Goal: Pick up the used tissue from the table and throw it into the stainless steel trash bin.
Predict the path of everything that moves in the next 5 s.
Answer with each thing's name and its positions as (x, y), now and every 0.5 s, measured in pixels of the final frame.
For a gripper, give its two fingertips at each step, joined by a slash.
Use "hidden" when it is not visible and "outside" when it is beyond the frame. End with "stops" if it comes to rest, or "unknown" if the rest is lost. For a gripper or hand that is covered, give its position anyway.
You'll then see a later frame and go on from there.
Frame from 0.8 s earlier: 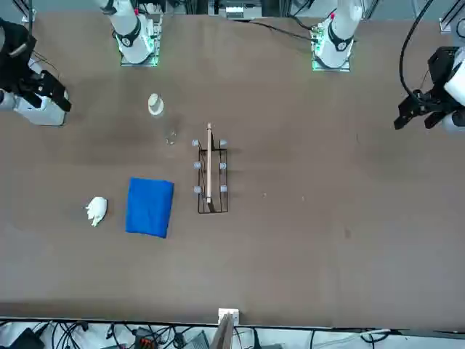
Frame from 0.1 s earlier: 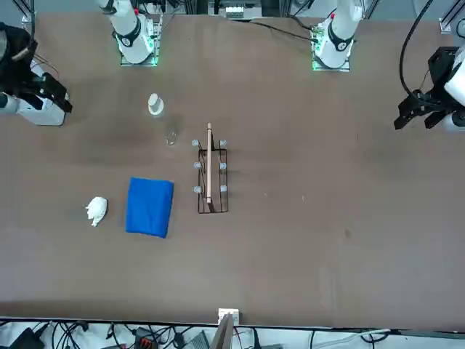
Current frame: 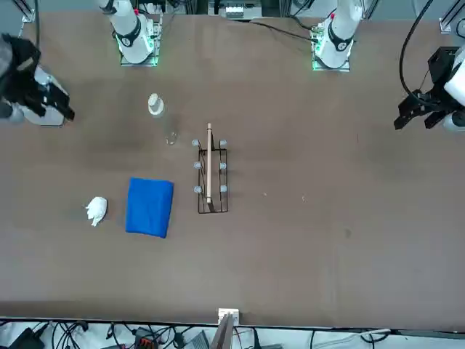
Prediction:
crumpled white tissue: (97, 210) (97, 210) (97, 210) (97, 210) (97, 210) (97, 211) (81, 203) (49, 187) (23, 151) (21, 117) (24, 102)
left gripper: (73, 119)/(43, 115) (90, 164)/(62, 168) (92, 192)/(68, 199) (101, 199)/(80, 206) (106, 204)/(88, 210) (106, 206)/(93, 210) (90, 198)/(79, 201) (59, 180)/(46, 181) (33, 143)/(19, 144) (29, 110)/(15, 113) (31, 94)/(18, 97)

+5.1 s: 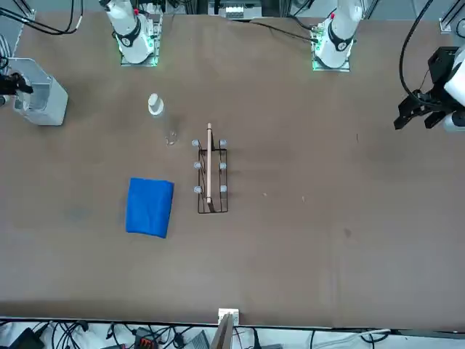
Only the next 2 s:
left gripper: (31, 91)/(19, 94) (37, 87)/(25, 95) (21, 95)/(6, 102) (24, 116)/(1, 128) (47, 126)/(19, 136)

